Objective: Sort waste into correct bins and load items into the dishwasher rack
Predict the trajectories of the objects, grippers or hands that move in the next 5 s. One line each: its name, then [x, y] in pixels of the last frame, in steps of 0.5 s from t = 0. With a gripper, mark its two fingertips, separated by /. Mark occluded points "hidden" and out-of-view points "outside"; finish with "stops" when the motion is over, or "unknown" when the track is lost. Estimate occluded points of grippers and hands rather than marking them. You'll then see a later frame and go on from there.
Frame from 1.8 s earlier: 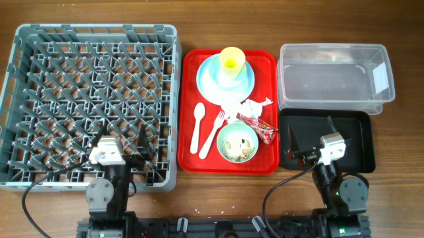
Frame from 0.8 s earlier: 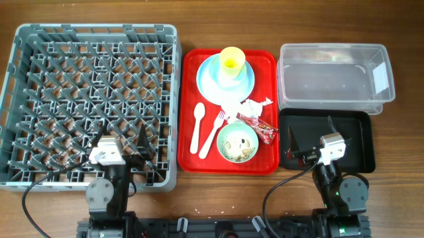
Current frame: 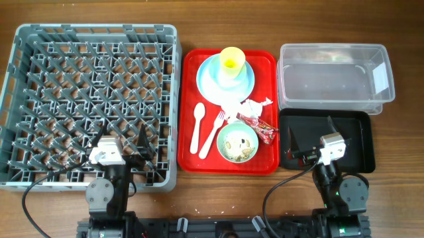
white plastic spoon: [197, 127] [197, 127] [197, 127] [197, 127] [197, 127] [196, 114] [153, 100] [157, 105] [164, 123] [168, 134] [168, 134]
robot's left gripper: [106, 126]/[142, 125] [103, 123]/[139, 121] [149, 86]/[170, 84] [194, 127]/[206, 129] [193, 124]/[204, 126] [197, 127]/[197, 127] [148, 91]/[148, 91] [155, 98]/[155, 98] [152, 98]/[161, 98] [213, 119]/[222, 121] [218, 137]/[225, 138]

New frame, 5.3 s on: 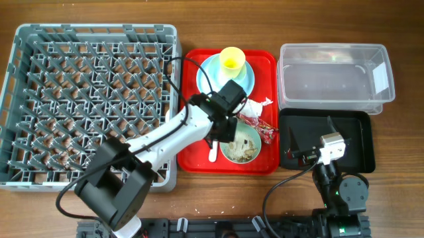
white plastic fork: [216, 136] [216, 136] [216, 136] hidden hidden hidden [150, 119] stops
green bowl: [240, 143] [243, 144] [245, 145] [246, 145] [246, 145] [246, 145] [246, 145] [246, 145] [246, 145] [240, 144] [216, 141]
rice and food scraps: [240, 147] [243, 147] [245, 148] [246, 148] [246, 148] [246, 148] [246, 148] [246, 148] [246, 148] [240, 147] [217, 144]
robot's left gripper: [218, 134]/[226, 136] [206, 140]/[213, 141] [210, 137]/[220, 139] [206, 128]/[206, 128] [139, 107]/[139, 107] [139, 112]/[148, 113] [123, 84]/[158, 73] stops
robot's right gripper: [290, 127]/[326, 118] [290, 127]/[326, 118] [290, 127]/[326, 118] [290, 127]/[326, 118] [290, 127]/[326, 118] [290, 127]/[326, 118] [290, 127]/[326, 118] [288, 127]/[324, 118] [295, 116]/[332, 110] [278, 148]/[279, 148] [238, 154]/[242, 153]

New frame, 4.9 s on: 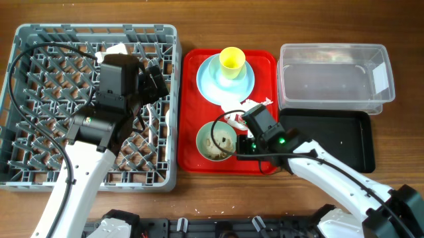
red wrapper: [257, 125] [255, 125] [254, 125] hidden [328, 82] [328, 82] [328, 82] hidden hidden [331, 80] [331, 80]
crumpled white napkin: [244, 113] [244, 113] [244, 113] [244, 113] [244, 113] [244, 113] [254, 114] [295, 95] [312, 87] stops
robot's right gripper: [240, 149]/[240, 149] [251, 131]/[268, 122] [264, 140]/[264, 139] [327, 75]/[329, 76] [319, 72]/[357, 79] [243, 116]/[268, 112] [251, 120]/[251, 120] [314, 70]/[340, 78] [278, 105]/[297, 102] [208, 156]/[215, 152] [221, 134]/[221, 134]

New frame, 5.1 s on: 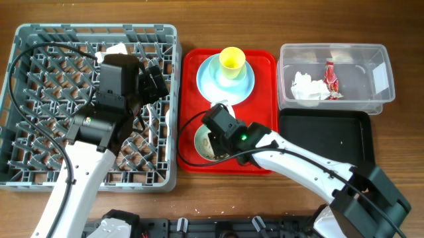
green bowl: [215, 141] [221, 135] [235, 123] hidden [261, 129] [275, 126] [300, 122] [326, 117] [326, 118] [325, 108] [245, 137]
rice and food scraps: [215, 144] [222, 139] [236, 127] hidden [262, 133] [273, 134] [295, 137] [317, 139] [318, 139] stops
robot's right gripper: [221, 135]/[222, 135] [222, 130]/[223, 130] [238, 122]/[239, 122] [233, 114]/[244, 110] [236, 131]/[236, 131] [277, 126]/[277, 126] [318, 122]/[318, 122] [339, 112]/[339, 112] [338, 113]/[338, 113] [332, 100]/[332, 100] [222, 144]/[223, 144]

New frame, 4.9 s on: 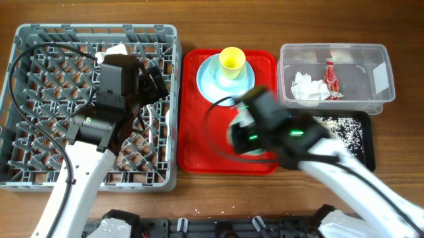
green bowl: [248, 134] [224, 151] stops
yellow cup: [232, 63] [232, 63] [232, 63] [232, 63] [232, 63] [232, 63] [232, 63] [232, 63] [232, 63] [231, 64] [178, 31]
robot's left gripper: [123, 85]/[158, 74] [123, 85]/[158, 74] [123, 85]/[158, 73] [123, 85]/[158, 74] [123, 85]/[158, 74] [123, 85]/[158, 74] [127, 73]/[161, 62] [206, 41]/[223, 40] [241, 54]/[250, 56] [240, 65]/[241, 65] [207, 25]/[207, 25]
robot's right gripper: [232, 137]/[232, 137] [212, 144]/[229, 138] [332, 99]/[372, 111] [381, 128]/[415, 150] [408, 186]/[423, 205] [409, 206]/[370, 225] stops

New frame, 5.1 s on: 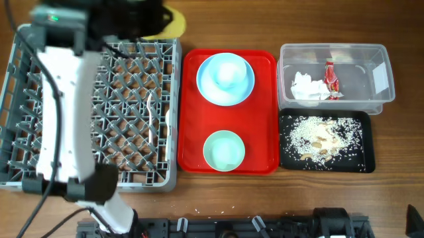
green bowl: [224, 151] [224, 151] [224, 151] [224, 151] [224, 151] [224, 151] [224, 151] [224, 151] [218, 131] [175, 100] [146, 96]
yellow cup: [164, 23] [156, 49] [138, 59] [141, 59] [140, 61] [136, 65] stops
robot's left gripper: [172, 18]/[173, 18] [152, 39]/[152, 39] [127, 65]/[130, 43] [131, 33]/[148, 25] [143, 47]/[143, 47] [135, 54]/[146, 50] [225, 135]/[238, 138] [241, 157]/[248, 159] [230, 147]/[230, 147] [184, 87]/[184, 87] [146, 89]/[146, 89]

